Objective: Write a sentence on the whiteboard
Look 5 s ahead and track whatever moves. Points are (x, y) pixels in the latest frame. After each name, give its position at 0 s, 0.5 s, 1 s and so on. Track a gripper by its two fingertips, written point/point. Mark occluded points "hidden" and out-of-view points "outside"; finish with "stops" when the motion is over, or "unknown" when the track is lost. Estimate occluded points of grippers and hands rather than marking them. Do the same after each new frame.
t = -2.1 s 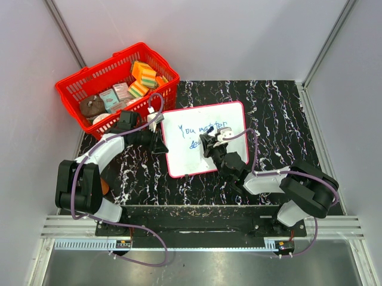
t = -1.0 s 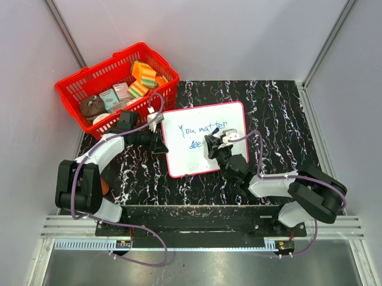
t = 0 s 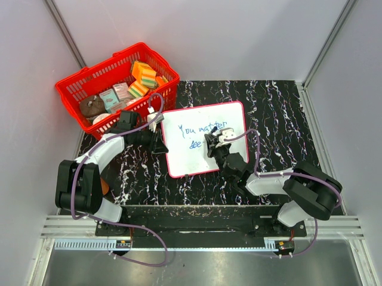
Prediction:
blue-capped marker: (209, 135) (210, 137) (211, 141) (212, 138) (212, 133) (211, 133) (211, 134) (213, 134) (215, 134) stops
robot's right gripper: (208, 134)/(208, 134) (208, 136)/(208, 136) (209, 141)/(209, 141) (212, 139)/(212, 139) (210, 131)/(210, 131) (208, 133)/(208, 133) (209, 133)/(209, 133) (211, 134)/(211, 134) (210, 135)/(210, 135) (212, 137)/(212, 137) (216, 128)/(216, 128)

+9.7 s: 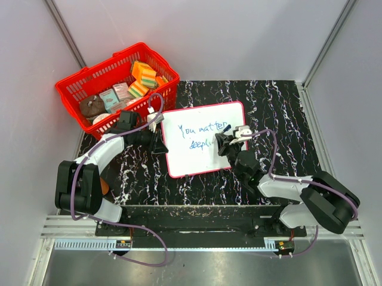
blue-capped marker: (221, 134) (221, 134) (220, 133) (221, 134) (221, 137) (222, 140) (237, 138) (242, 142) (251, 138) (265, 137) (263, 137)
robot's left gripper: (167, 149)/(168, 150) (167, 149)/(168, 150) (167, 149)/(168, 150) (167, 150)/(168, 150) (167, 150)/(168, 151) (167, 150)/(168, 150) (167, 149)/(168, 150) (166, 150)/(167, 151) (165, 150)/(166, 151) (159, 143)/(167, 152) (149, 130)/(162, 145)
robot's right gripper: (219, 133)/(219, 133) (219, 133)/(219, 133) (218, 133)/(218, 133) (218, 134)/(218, 134) (218, 137)/(218, 137) (218, 141)/(218, 141) (234, 133)/(234, 133) (238, 142)/(238, 142) (243, 139)/(243, 139) (264, 136)/(264, 136) (260, 149)/(260, 149)

